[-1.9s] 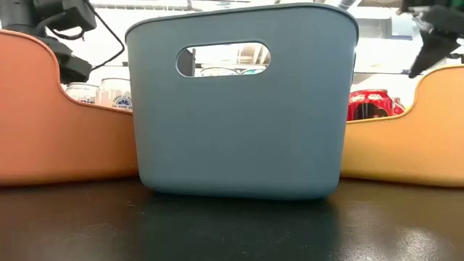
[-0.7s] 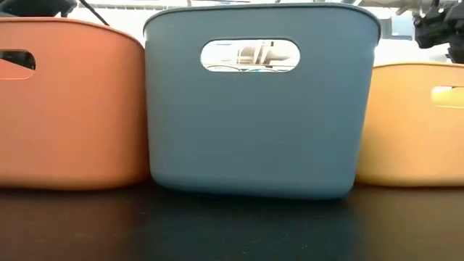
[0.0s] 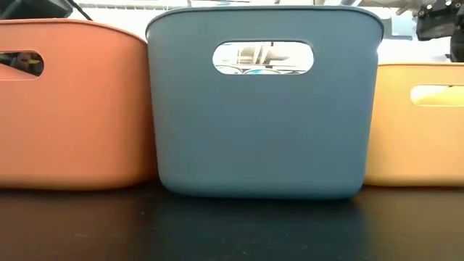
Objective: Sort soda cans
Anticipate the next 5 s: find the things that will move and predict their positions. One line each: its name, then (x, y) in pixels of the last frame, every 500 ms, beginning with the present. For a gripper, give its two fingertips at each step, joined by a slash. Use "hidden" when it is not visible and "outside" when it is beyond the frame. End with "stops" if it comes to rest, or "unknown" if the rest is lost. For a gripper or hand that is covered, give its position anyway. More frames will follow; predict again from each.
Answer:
orange plastic basket: (76, 104) (77, 105) (77, 105) (77, 105) (77, 105) (84, 103) (90, 102) stops
blue plastic basket: (264, 102) (265, 102) (265, 102) (265, 102) (264, 102) (268, 110) (273, 116) (271, 117) stops
left gripper: (58, 117)/(47, 121) (58, 117)/(47, 121) (60, 117)/(49, 121) (62, 117)/(51, 121) (62, 117)/(51, 121) (66, 115)/(55, 118) (69, 112)/(58, 116) (67, 115)/(56, 119) stops
right gripper: (450, 109)/(461, 109) (393, 55)/(417, 47) (395, 71)/(401, 61) (397, 87)/(384, 75) (358, 133)/(355, 125) (352, 143)/(348, 136) (347, 153)/(343, 146) outside outside (387, 60)/(385, 54) (412, 86)/(408, 82)

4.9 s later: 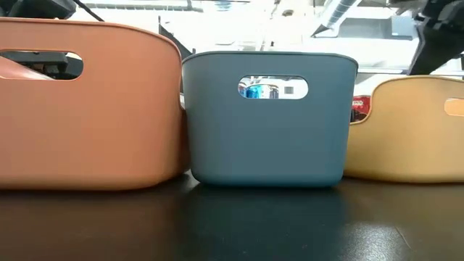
yellow plastic basket: (402, 130) (402, 130) (403, 130) (405, 129) stops
right gripper: (407, 80)/(405, 75) (428, 109)/(422, 106) (434, 115)/(428, 111) (426, 112)/(420, 108) (412, 105)/(406, 102) (439, 80)/(435, 76) outside outside outside outside outside

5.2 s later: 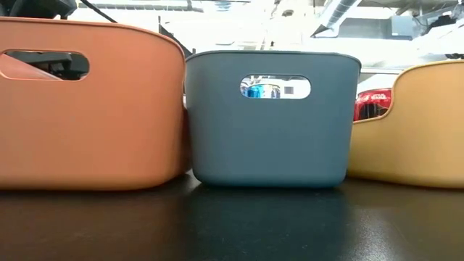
left gripper: (70, 118)/(59, 122) (75, 118)/(64, 122) (82, 117)/(65, 121) (88, 109)/(56, 112) (87, 98)/(47, 102) outside outside (144, 23)/(120, 25) (119, 48)/(76, 50) (100, 67)/(50, 70) (100, 68)/(66, 73)
right gripper: outside outside outside outside outside outside outside (368, 1)/(365, 15) (377, 21)/(379, 39) (382, 39)/(391, 60) (379, 50)/(393, 64)

